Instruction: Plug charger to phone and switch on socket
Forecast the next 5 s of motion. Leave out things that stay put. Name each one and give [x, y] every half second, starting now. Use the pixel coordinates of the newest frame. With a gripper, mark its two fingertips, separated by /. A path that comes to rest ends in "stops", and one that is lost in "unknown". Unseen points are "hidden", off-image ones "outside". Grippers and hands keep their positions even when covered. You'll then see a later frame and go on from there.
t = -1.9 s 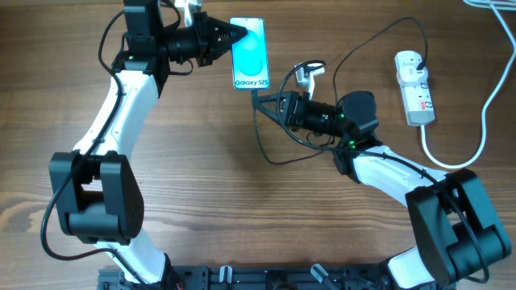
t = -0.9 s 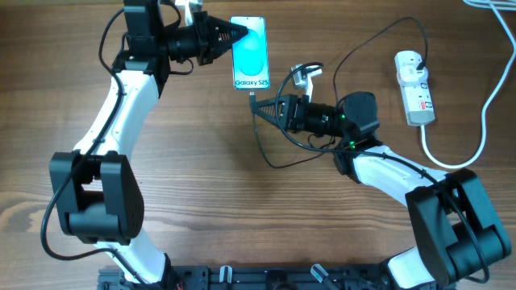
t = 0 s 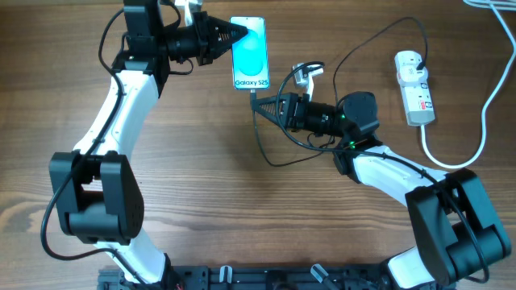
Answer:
robot's left gripper: [246, 33]/[246, 33] [246, 33]/[246, 33] [247, 33]/[248, 33] [248, 33]/[248, 33] [250, 34]/[250, 34] [241, 22]/[241, 22] [249, 25]/[250, 25] stops
robot's right gripper: [253, 104]/[253, 104] [253, 104]/[253, 104] [253, 104]/[253, 104] [258, 104]/[258, 104] [250, 112]/[250, 112] [253, 119]/[253, 119] [252, 109]/[252, 109] [251, 102]/[251, 102] [252, 105]/[252, 105] stops

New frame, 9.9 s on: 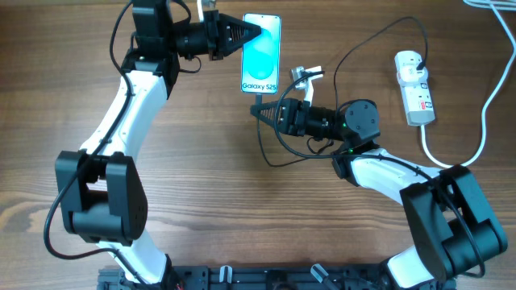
blue Galaxy S25 phone: [261, 54] [261, 58] [261, 67] [261, 64] [263, 92] [288, 112] [292, 122] [294, 125] [295, 123] stops
black charger cable plug: [259, 100] [257, 105] [256, 112] [254, 110] [260, 133] [284, 149] [292, 154] [298, 157] stops
robot's left gripper: [260, 32]/[260, 32] [260, 36]/[260, 36] [261, 47]/[261, 47] [265, 45]/[265, 45] [247, 68]/[247, 68] [287, 97]/[287, 97] [293, 107]/[293, 107] [290, 113]/[292, 112] [286, 112]/[294, 108] [274, 111]/[282, 105] [179, 117]/[186, 114]
robot's right gripper: [252, 109]/[252, 109] [251, 112]/[251, 112] [250, 120]/[250, 120] [253, 109]/[252, 110] [290, 87]/[291, 89] [342, 108]/[368, 112] [367, 141]/[405, 150] [367, 144]/[405, 151] [366, 145]/[405, 153] [366, 147]/[404, 155] [370, 134]/[401, 146]

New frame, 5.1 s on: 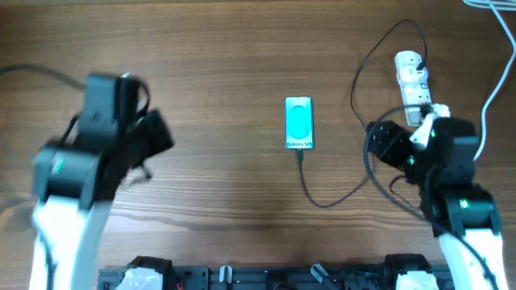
robot's left gripper: [154, 131]/[163, 127] [75, 218]/[126, 194] [72, 230]/[124, 205] [49, 288]/[98, 270] [49, 288]/[97, 270] [49, 288]/[97, 270] outside outside stops
robot's right gripper: [371, 126]/[394, 138] [447, 90]/[447, 91] [436, 82]/[436, 82] [436, 80]/[436, 80] [427, 82]/[428, 82] [422, 86]/[423, 86] [433, 73]/[433, 73] [454, 162]/[478, 180] [426, 158]/[472, 181] [387, 139]/[426, 132] [387, 143]/[421, 150]

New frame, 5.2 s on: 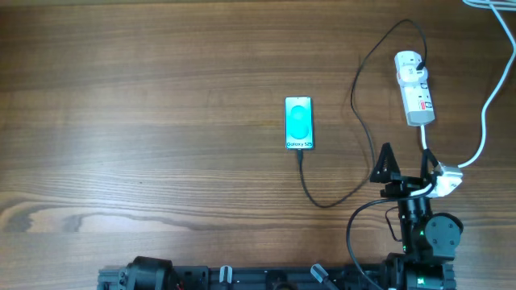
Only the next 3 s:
robot's left gripper: outside outside [57, 277]/[102, 261] [128, 165]/[168, 156] [137, 156]/[181, 155] stops

